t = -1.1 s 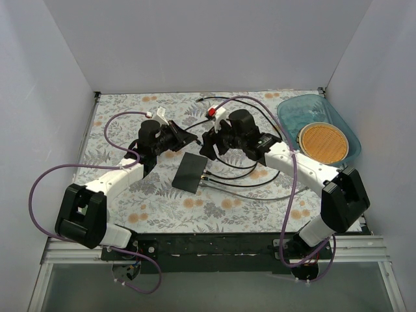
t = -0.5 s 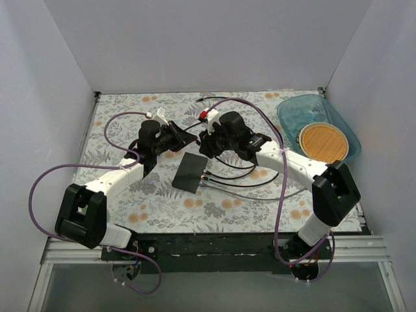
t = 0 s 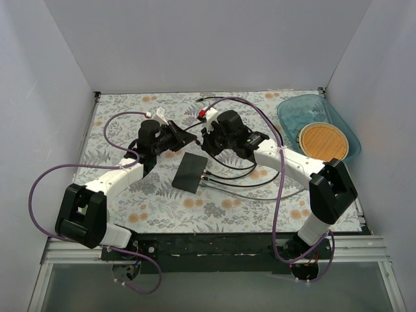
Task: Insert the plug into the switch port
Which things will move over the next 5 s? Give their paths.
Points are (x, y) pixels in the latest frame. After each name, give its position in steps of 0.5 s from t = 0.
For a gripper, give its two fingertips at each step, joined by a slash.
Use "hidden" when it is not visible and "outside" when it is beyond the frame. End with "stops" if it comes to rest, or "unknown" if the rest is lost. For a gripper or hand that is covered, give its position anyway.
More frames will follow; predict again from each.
black cable plug: (198, 142) (198, 142) (200, 140) (206, 148) (210, 161) stops
robot's left gripper: (195, 137)/(196, 136) (196, 137)/(197, 136) (192, 139)/(200, 134) (178, 140)/(189, 134) (180, 157)/(188, 152) (183, 158)/(190, 155) stops
robot's right gripper: (203, 147)/(203, 147) (201, 147)/(202, 146) (203, 145)/(203, 145) (213, 155)/(213, 155) (219, 170)/(219, 170) stops

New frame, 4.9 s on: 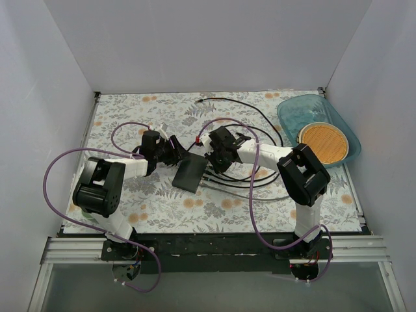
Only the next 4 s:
robot's left gripper: (184, 157)/(190, 154) (184, 157)/(191, 154) (186, 155)/(193, 153) (187, 153)/(194, 152) (187, 152)/(194, 151) (186, 151)/(193, 150) (177, 157)/(190, 152) (167, 149)/(185, 143) (164, 134)/(182, 131)
robot's right gripper: (216, 171)/(216, 171) (215, 171)/(215, 171) (214, 171)/(214, 171) (213, 170)/(213, 170) (213, 168)/(213, 168) (213, 166)/(215, 164) (205, 160)/(214, 152) (210, 161)/(225, 149) (222, 154)/(240, 142)

